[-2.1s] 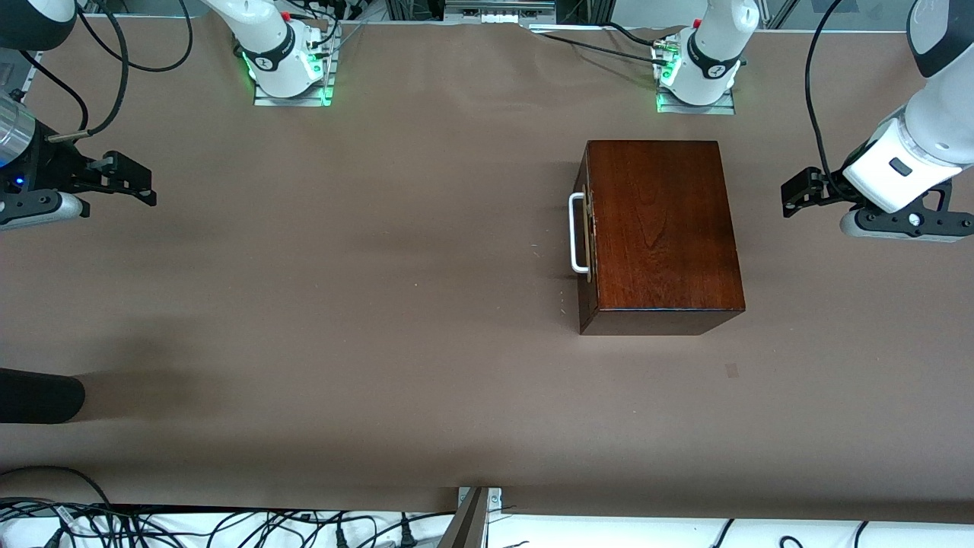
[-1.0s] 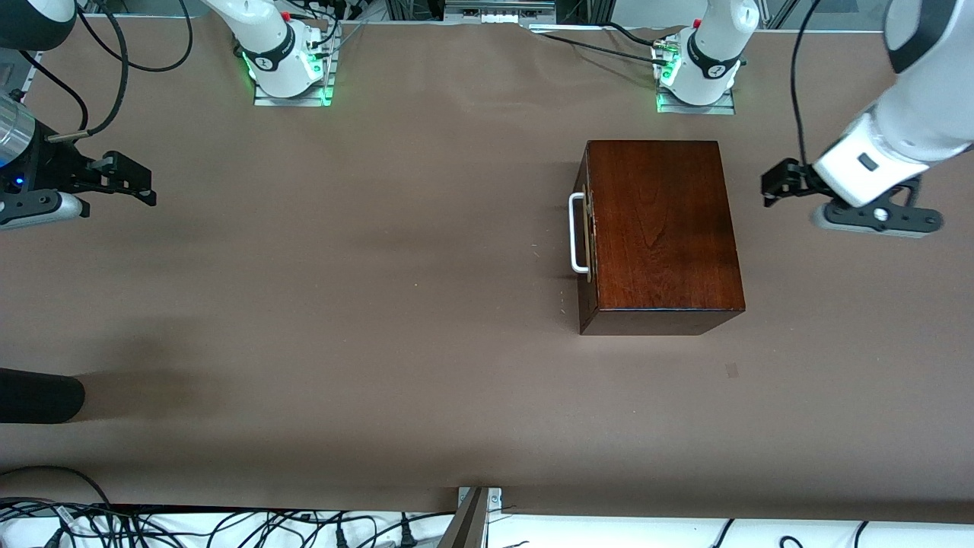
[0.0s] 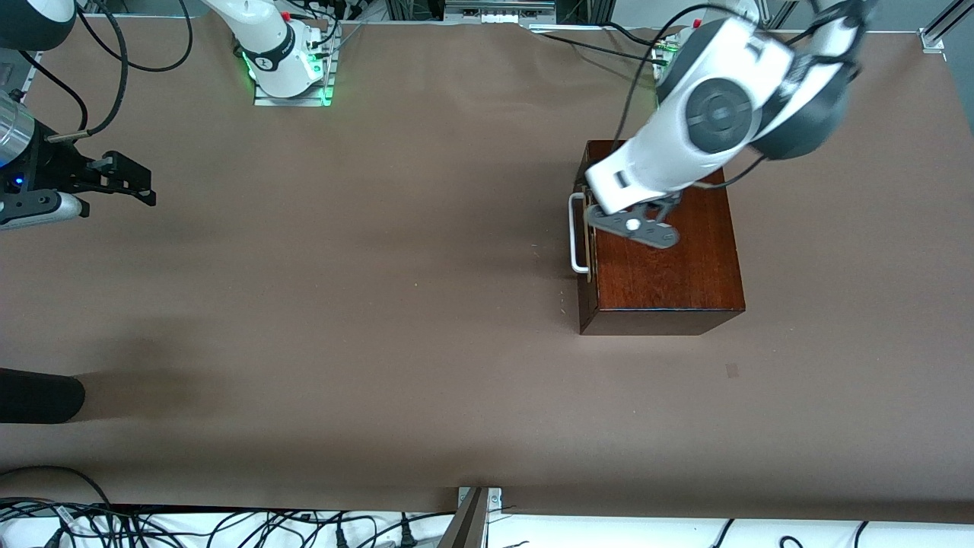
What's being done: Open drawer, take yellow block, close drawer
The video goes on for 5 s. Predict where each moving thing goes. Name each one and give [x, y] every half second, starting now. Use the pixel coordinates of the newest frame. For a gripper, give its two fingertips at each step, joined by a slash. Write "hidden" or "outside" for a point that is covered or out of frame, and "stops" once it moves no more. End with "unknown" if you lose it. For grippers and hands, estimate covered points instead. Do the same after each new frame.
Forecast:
wooden drawer with white handle: [636, 233] [636, 233] [636, 233] [633, 233] [630, 233] [624, 233] [602, 233] [586, 233] stops
robot's left gripper: [589, 189]/[637, 206] [528, 198]/[574, 209] [533, 215]/[578, 217] [531, 234]/[574, 235] [530, 240]/[572, 241] [519, 242]/[560, 241] [495, 242]/[537, 241] [478, 240]/[520, 239] [478, 229]/[522, 226] [528, 231]/[580, 234] [657, 238]/[715, 254]
robot's right gripper: [90, 211]/[151, 201] [90, 211]/[151, 201] [91, 211]/[152, 201] [91, 211]/[152, 201] [91, 211]/[152, 201] [91, 211]/[152, 201] [91, 211]/[152, 201] [91, 211]/[152, 201] [91, 211]/[152, 201] [91, 211]/[152, 201] [131, 218]/[185, 204]

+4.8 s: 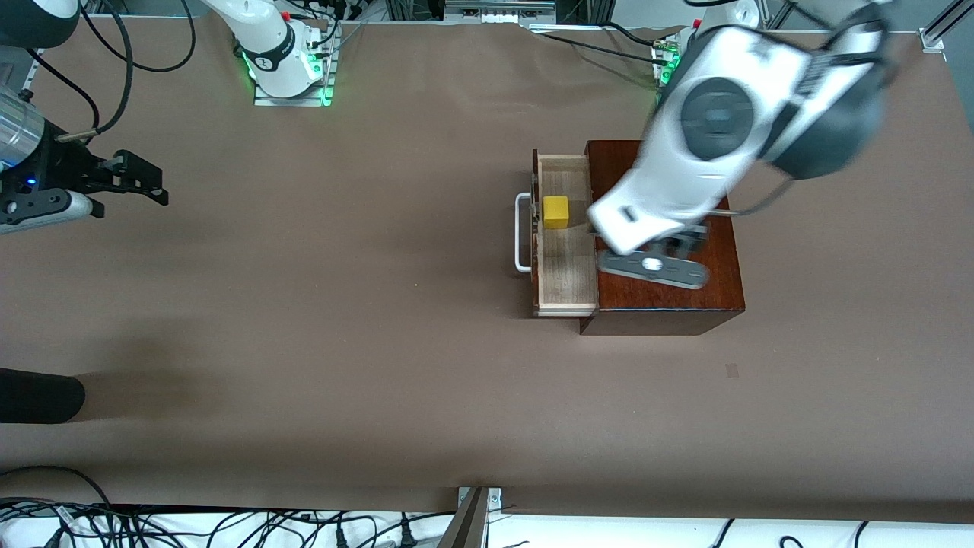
yellow block: [555, 212] [555, 212] [555, 212] [555, 212] [555, 212] [555, 212] [555, 212] [555, 212] [557, 215] [554, 208] [503, 193]
robot's left gripper: [607, 237]/[664, 249] [723, 249]/[779, 270] [765, 247]/[821, 265] [748, 214]/[804, 230] stops
robot's right gripper: [106, 212]/[164, 201] [178, 227]/[229, 200] [305, 211]/[345, 171] [437, 201]/[457, 157] [515, 204]/[524, 161] [543, 216]/[547, 176] [551, 227]/[552, 189] [552, 230]/[553, 193] [553, 231]/[553, 206] [552, 225]/[553, 203] [511, 196]/[516, 169]

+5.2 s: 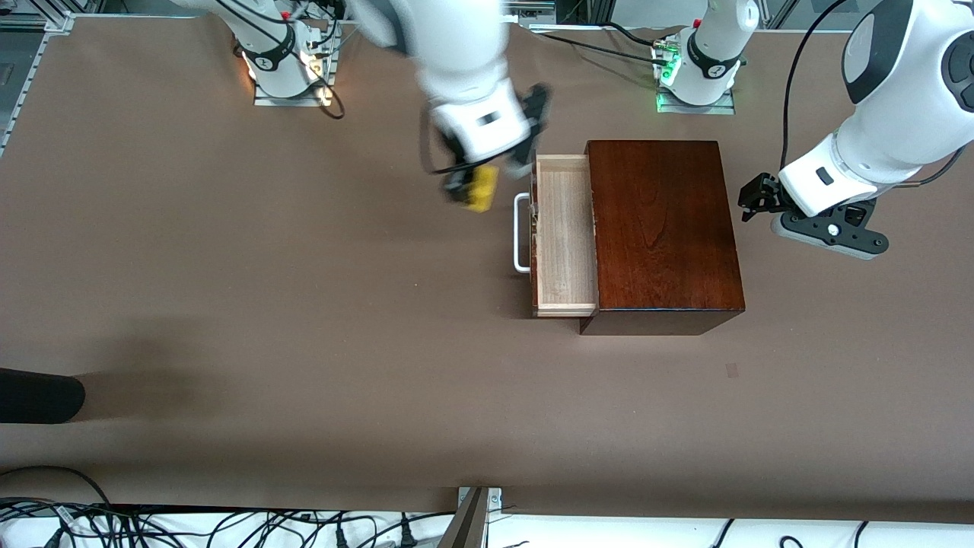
yellow block: [479, 187] [383, 222] [288, 257] [239, 277] [256, 276] [268, 276] [274, 274] stops
robot's left gripper: [747, 217]/[804, 233] [748, 217]/[805, 233] [745, 216]/[801, 233] [741, 215]/[797, 232] [740, 214]/[796, 231] [740, 214]/[796, 231] [731, 207]/[786, 226] [703, 200]/[757, 222] [647, 186]/[695, 215] [585, 159]/[617, 202] [541, 171]/[548, 221]
robot's right gripper: [469, 202]/[478, 174] [301, 272]/[327, 245] [206, 288]/[235, 269] [221, 277]/[248, 268] [242, 275]/[267, 273] [256, 273]/[279, 273] [264, 276]/[286, 275] [242, 276]/[283, 275] [181, 238]/[229, 235] [128, 201]/[183, 196] [106, 201]/[163, 197]

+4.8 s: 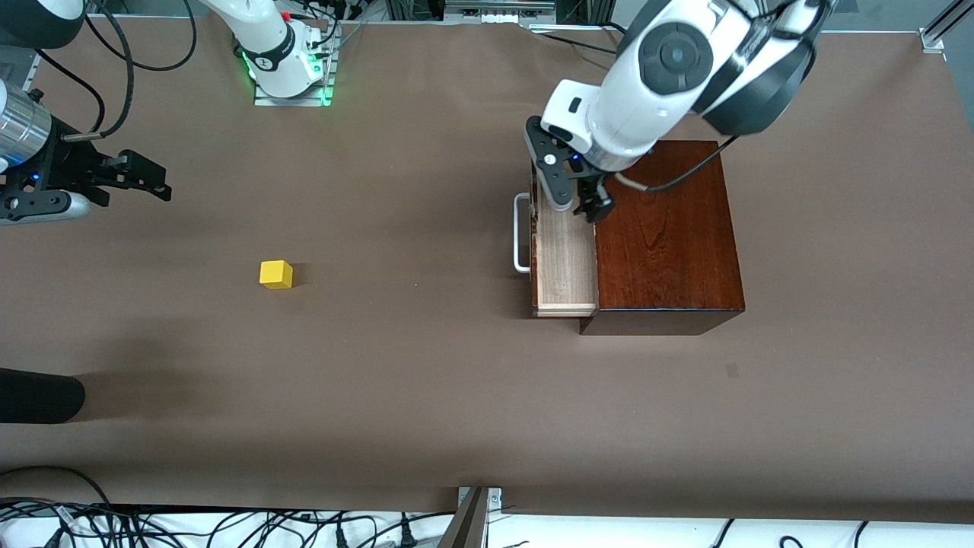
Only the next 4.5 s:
wooden drawer with white handle: [583, 233] [583, 233] [583, 233] [592, 233] [620, 233] [636, 233] stops
robot's left gripper: [560, 163]/[579, 211] [495, 165]/[490, 211] [504, 190]/[495, 230] [521, 199]/[515, 240] [554, 197]/[550, 239] [568, 200]/[566, 242] [540, 177]/[541, 222] [666, 138]/[694, 186] [763, 148]/[812, 186] [788, 179]/[855, 184]

